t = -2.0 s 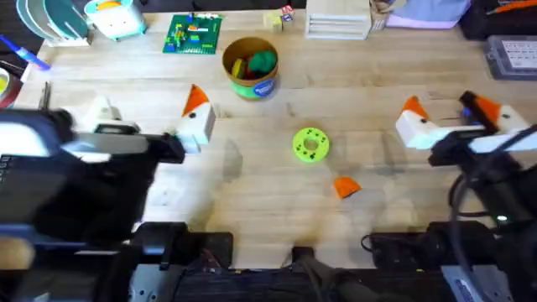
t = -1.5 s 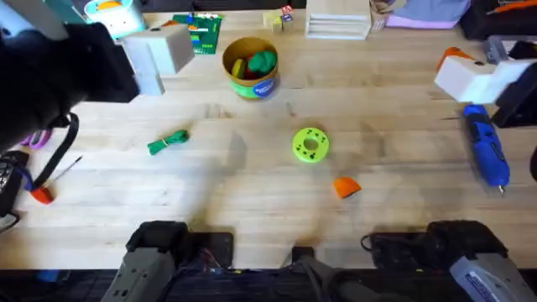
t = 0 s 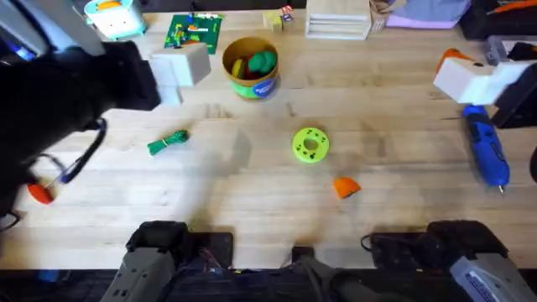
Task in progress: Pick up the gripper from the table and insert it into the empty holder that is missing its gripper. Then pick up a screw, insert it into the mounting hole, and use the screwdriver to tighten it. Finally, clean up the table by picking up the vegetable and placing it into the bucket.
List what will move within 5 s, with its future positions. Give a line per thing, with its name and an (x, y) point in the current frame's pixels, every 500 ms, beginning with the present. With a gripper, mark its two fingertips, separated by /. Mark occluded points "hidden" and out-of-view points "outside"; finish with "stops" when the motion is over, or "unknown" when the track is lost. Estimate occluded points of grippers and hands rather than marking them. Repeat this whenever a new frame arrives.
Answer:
left gripper: (76, 40)/(195, 40) (145, 72)/(236, 80) (190, 96)/(263, 110) (197, 106)/(267, 123) (200, 107)/(270, 128) (215, 111)/(281, 144) (230, 115)/(292, 161) (237, 118)/(295, 169) stops
right gripper: (447, 49)/(508, 49) (447, 49)/(508, 49) (447, 49)/(508, 49) (447, 49)/(508, 49) (447, 49)/(508, 49) (447, 49)/(508, 49) (447, 49)/(508, 49) (430, 66)/(488, 58) (366, 130)/(409, 101) (339, 170)/(375, 147) (336, 179)/(369, 163)

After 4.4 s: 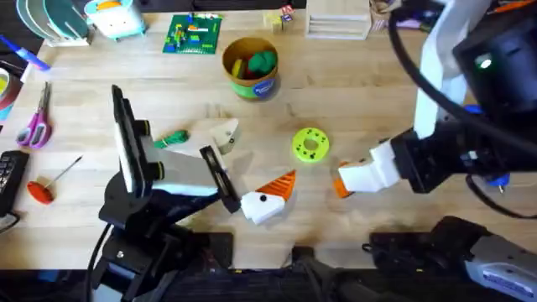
orange gripper finger piece: (347, 187) (347, 187) (347, 187) (347, 187) (342, 168) (331, 117) (304, 122) (277, 126) (254, 131) (251, 137) (247, 133)
right gripper: (339, 168)/(376, 144) (337, 177)/(370, 159) (337, 184)/(366, 171) (340, 187)/(359, 178) (337, 168)/(346, 166) (326, 113)/(330, 122) (304, 117)/(308, 127) (281, 120)/(287, 132) (263, 124)/(269, 137) (259, 130)/(266, 142) (253, 125)/(261, 137)

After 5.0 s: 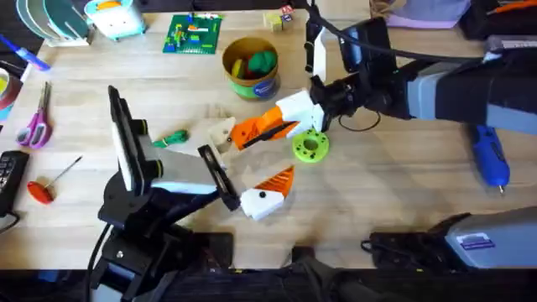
orange gripper finger piece: (247, 133) (239, 134) (234, 133) (233, 133) (233, 133) (235, 134) (239, 135) (244, 137) (248, 138) stops
left gripper: (234, 117)/(294, 164) (233, 116)/(293, 163) (230, 115)/(291, 160) (230, 115)/(291, 160) (231, 115)/(292, 161) (233, 116)/(293, 164) (237, 118)/(295, 169) (240, 121)/(297, 173) (243, 123)/(298, 178) stops
right gripper: (253, 125)/(261, 137) (246, 125)/(253, 137) (237, 124)/(244, 136) (236, 123)/(243, 136) (236, 123)/(243, 136) (237, 123)/(244, 136) (239, 121)/(248, 134) (241, 119)/(253, 131) (243, 116)/(258, 128) (252, 109)/(263, 123) (255, 118)/(263, 133)

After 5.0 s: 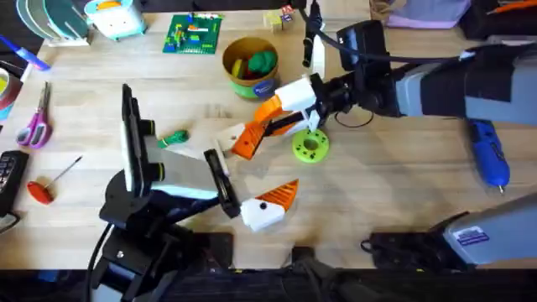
orange gripper finger piece: (249, 138) (248, 138) (242, 131) (230, 119) (217, 122) (214, 121) (213, 118) (212, 108) (204, 110) (201, 116) (202, 120)
left gripper: (243, 123)/(299, 179) (243, 123)/(298, 177) (235, 118)/(294, 166) (218, 110)/(284, 145) (209, 108)/(277, 136) (205, 107)/(274, 132) (202, 107)/(272, 128) (197, 107)/(266, 124) (189, 107)/(259, 118) (189, 107)/(260, 119) (193, 107)/(263, 121)
right gripper: (255, 118)/(263, 133) (254, 121)/(263, 130) (249, 114)/(257, 123) (235, 103)/(243, 113) (220, 103)/(227, 114) (216, 102)/(223, 113) (216, 99)/(223, 110) (220, 91)/(225, 102) (211, 91)/(216, 102) (205, 96)/(210, 107) (205, 99)/(210, 110)

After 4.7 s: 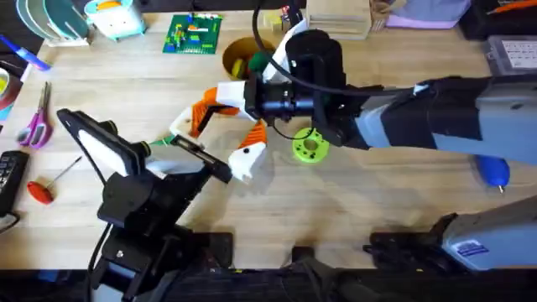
orange gripper finger piece: (200, 118) (204, 120) (207, 121) (211, 121) (214, 122) (217, 122) (225, 123) (239, 131) (246, 136) stops
left gripper: (190, 107)/(260, 119) (195, 107)/(265, 122) (198, 106)/(268, 125) (202, 106)/(272, 127) (205, 106)/(275, 130) (225, 105)/(278, 133) (246, 108)/(283, 141) (264, 120)/(292, 162) (272, 127)/(298, 174) stops
right gripper: (203, 97)/(208, 108) (206, 101)/(212, 112) (209, 101)/(216, 113) (213, 101)/(220, 113) (217, 100)/(224, 113) (220, 98)/(231, 112) (232, 86)/(246, 105) (247, 90)/(256, 107) (257, 110)/(262, 123) (252, 128)/(258, 138) (251, 131)/(257, 140)

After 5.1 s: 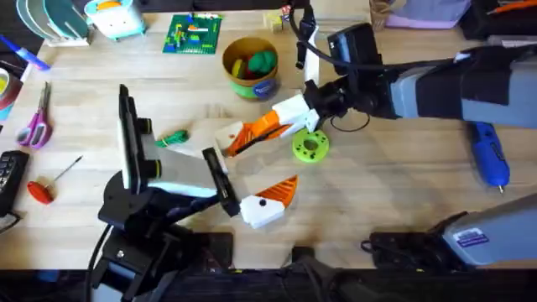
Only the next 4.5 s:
orange gripper finger piece: (246, 137) (240, 134) (236, 131) (232, 129) (227, 127) (234, 129) (239, 131) (243, 133) (249, 136) (253, 141)
left gripper: (273, 128)/(298, 174) (266, 122)/(295, 165) (260, 118)/(291, 159) (254, 114)/(287, 153) (249, 110)/(284, 148) (257, 117)/(288, 155) (263, 122)/(292, 161) (268, 126)/(295, 168) (273, 132)/(298, 177) (277, 140)/(300, 184)
right gripper: (251, 131)/(257, 140) (248, 124)/(254, 134) (242, 120)/(248, 130) (235, 117)/(241, 128) (228, 114)/(234, 125) (230, 116)/(240, 121) (233, 116)/(243, 119) (238, 113)/(244, 120) (249, 89)/(258, 104) (284, 84)/(291, 95)

